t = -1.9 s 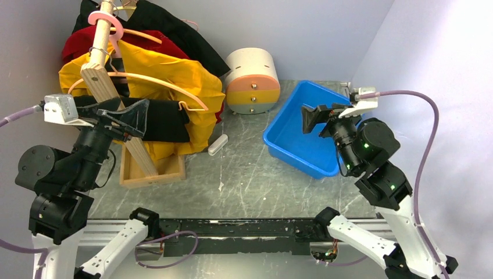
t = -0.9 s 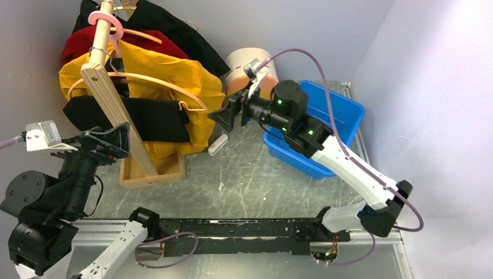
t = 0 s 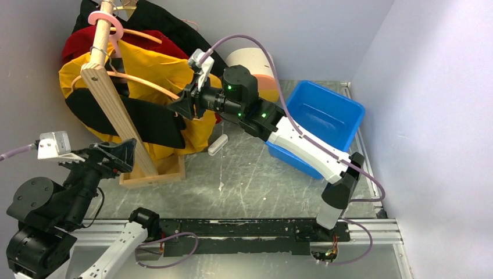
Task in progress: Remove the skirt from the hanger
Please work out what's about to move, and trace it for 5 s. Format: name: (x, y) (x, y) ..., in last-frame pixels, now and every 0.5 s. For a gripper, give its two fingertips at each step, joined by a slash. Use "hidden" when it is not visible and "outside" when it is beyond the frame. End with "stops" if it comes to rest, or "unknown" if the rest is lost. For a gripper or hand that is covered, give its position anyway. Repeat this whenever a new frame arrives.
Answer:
black skirt: (126, 118) (120, 117) (112, 112) (117, 106) (148, 119) (182, 136) (199, 132) (202, 130) (206, 130) (209, 135) (215, 138)
orange wavy hanger: (132, 90) (127, 90) (121, 85) (128, 79) (160, 93) (193, 111) (211, 108) (215, 107) (218, 106) (221, 109) (223, 113)
yellow skirt: (144, 100) (143, 100) (143, 100) (143, 100) (144, 100) (144, 100) (144, 100) (142, 98) (139, 97) (134, 101) (133, 105)
pink hanger: (116, 48) (116, 48) (116, 48) (116, 48) (116, 48) (117, 48) (118, 47) (117, 47) (112, 48) (103, 54) (102, 55)
wooden clothes rack: (125, 108) (125, 108) (125, 108) (125, 108) (125, 108) (125, 108) (125, 108) (122, 108) (115, 110) (105, 114) (106, 114)
robot's left gripper: (108, 141)/(134, 137) (111, 142)/(136, 138) (116, 141)/(140, 139) (134, 133)/(157, 135) (156, 114)/(176, 126) (179, 87)/(195, 101) (197, 69)/(211, 79) (182, 81)/(203, 86) (141, 100)/(169, 99) (133, 115)/(163, 115) (195, 84)/(210, 94)
robot's right gripper: (167, 105)/(172, 98) (164, 104)/(165, 103) (160, 102)/(161, 101) (169, 96)/(169, 95) (199, 110)/(200, 109) (233, 130)/(234, 128) (245, 126)/(246, 125) (247, 125)/(248, 124) (250, 125)/(251, 124) (251, 128)/(253, 127) (251, 131)/(252, 130)

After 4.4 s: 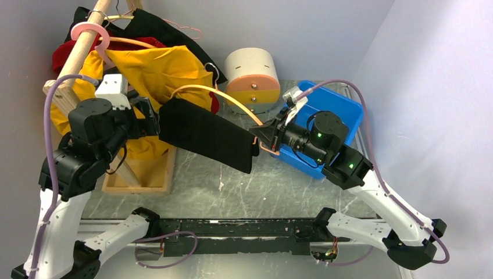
black skirt: (209, 134) (214, 138) (217, 137) (219, 135) (221, 135) (225, 141) (229, 147) (229, 148) (226, 149) stops
orange wavy hanger: (221, 109) (222, 113) (224, 113) (226, 113) (227, 113) (231, 116) (235, 120) (234, 121) (231, 124) (230, 127) (229, 130)
robot's left gripper: (126, 115)/(157, 114) (189, 86)/(205, 96) (215, 87)/(227, 94) (215, 86)/(229, 89) (229, 87)/(235, 89) (235, 91)/(236, 91) (235, 96)/(236, 96) (234, 96)/(234, 96) (226, 97)/(227, 97) (224, 99)/(224, 100) (223, 100)/(224, 100)
robot's right gripper: (251, 127)/(252, 126) (251, 131)/(252, 130) (252, 131)/(253, 130) (254, 130)/(256, 129) (256, 132)/(257, 131) (258, 132)/(259, 131) (262, 142)/(281, 131) (300, 143)/(324, 134) (294, 150)/(316, 143) (266, 162)/(283, 148) (272, 166)/(284, 149)

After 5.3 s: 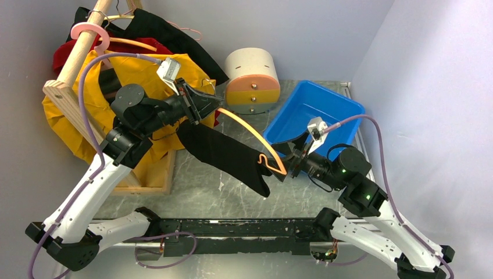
black skirt: (224, 153) (225, 155) (225, 156) (234, 155) (252, 137) (269, 118) (281, 120) (293, 123) (302, 125) (308, 126) (308, 127)
orange wavy hanger: (229, 131) (228, 133) (229, 136) (231, 147) (229, 151) (227, 155) (224, 153) (222, 150) (222, 149) (222, 147) (219, 143)
robot's left gripper: (224, 101)/(224, 101) (224, 101)/(225, 101) (225, 105)/(225, 105) (229, 121)/(229, 121) (230, 124)/(230, 124) (224, 123)/(225, 124) (220, 122)/(221, 123) (219, 122)/(219, 123) (218, 122)/(218, 122) (217, 119)/(218, 120) (216, 116)/(216, 116)
robot's right gripper: (261, 158)/(271, 145) (251, 160)/(261, 145) (250, 148)/(251, 147) (258, 125)/(258, 125) (270, 90)/(270, 90) (298, 60)/(298, 60) (315, 64)/(315, 64) (324, 68)/(324, 68) (330, 87)/(330, 87) (312, 96)/(333, 104) (284, 112)/(301, 115)

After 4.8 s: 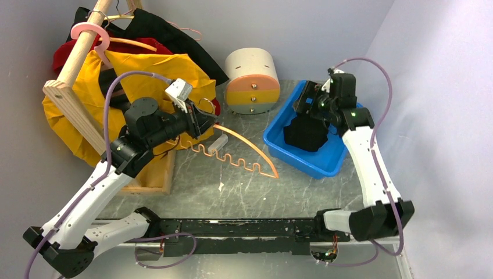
orange wavy hanger: (221, 144) (217, 140) (217, 139) (217, 139) (220, 135) (218, 140) (201, 125) (172, 103) (119, 102) (96, 111) (101, 116)
robot's left gripper: (218, 118)/(218, 118) (214, 115)/(214, 115) (213, 115)/(214, 115) (213, 115)/(214, 115) (202, 106)/(222, 112) (193, 95)/(212, 105) (153, 88)/(172, 105) (139, 103)/(159, 123) (153, 118)/(173, 137) (140, 122)/(159, 143) (138, 118)/(159, 137)
robot's right gripper: (294, 105)/(314, 111) (264, 129)/(274, 123) (244, 154)/(252, 147) (249, 161)/(253, 158) (253, 156)/(254, 155) (255, 161)/(255, 161) (249, 151)/(249, 150) (225, 124)/(225, 123) (178, 120)/(178, 119) (155, 127)/(155, 126) (158, 135)/(161, 123)

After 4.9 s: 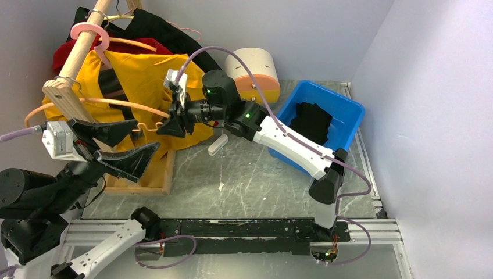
yellow skirt: (132, 106) (132, 106) (132, 106) (132, 106) (125, 106) (118, 106) (110, 104) (103, 100) stops
pink hanger: (102, 55) (102, 55) (102, 55) (102, 55) (99, 57) (94, 57) (91, 56) stops
robot's left gripper: (139, 119)/(159, 139) (130, 115)/(154, 129) (129, 115)/(154, 128) (135, 123)/(159, 137) (136, 135)/(157, 150) (132, 141)/(151, 156) (125, 143)/(143, 158) (127, 144)/(144, 157) (128, 144)/(145, 156) stops
robot's right gripper: (156, 132)/(158, 125) (180, 133)/(191, 111) (194, 78)/(214, 64) (176, 69)/(193, 54) (164, 88)/(169, 80) (148, 91)/(150, 88) (139, 96)/(144, 90) (138, 96)/(142, 91) (136, 97)/(137, 96) (135, 99)/(136, 98) (139, 100)/(139, 99)

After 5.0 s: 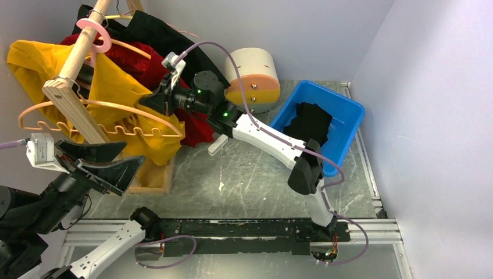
yellow skirt: (99, 101) (129, 112) (168, 112) (197, 116) (211, 133) (216, 143) (217, 145) (218, 147) (217, 147) (214, 145) (226, 144)
pink hanger: (89, 55) (118, 66) (161, 66) (190, 74) (195, 94) (196, 103) (197, 104) (199, 104) (197, 103) (189, 103) (182, 103)
robot's left gripper: (127, 141)/(144, 153) (129, 131)/(148, 145) (140, 114)/(160, 128) (174, 91)/(194, 103) (198, 85)/(214, 92) (212, 78)/(226, 82) (223, 81)/(227, 82) (223, 83)/(227, 84) (217, 81)/(222, 82) (205, 79)/(210, 79) (193, 74)/(198, 74)
robot's right gripper: (139, 100)/(140, 99) (156, 102)/(157, 101) (206, 113)/(207, 113) (237, 112)/(238, 111) (238, 132)/(239, 131) (239, 137)/(240, 136) (243, 139)/(244, 138) (262, 151)/(280, 137) (252, 170)/(263, 160) (264, 163)/(264, 162) (289, 137)/(289, 137)

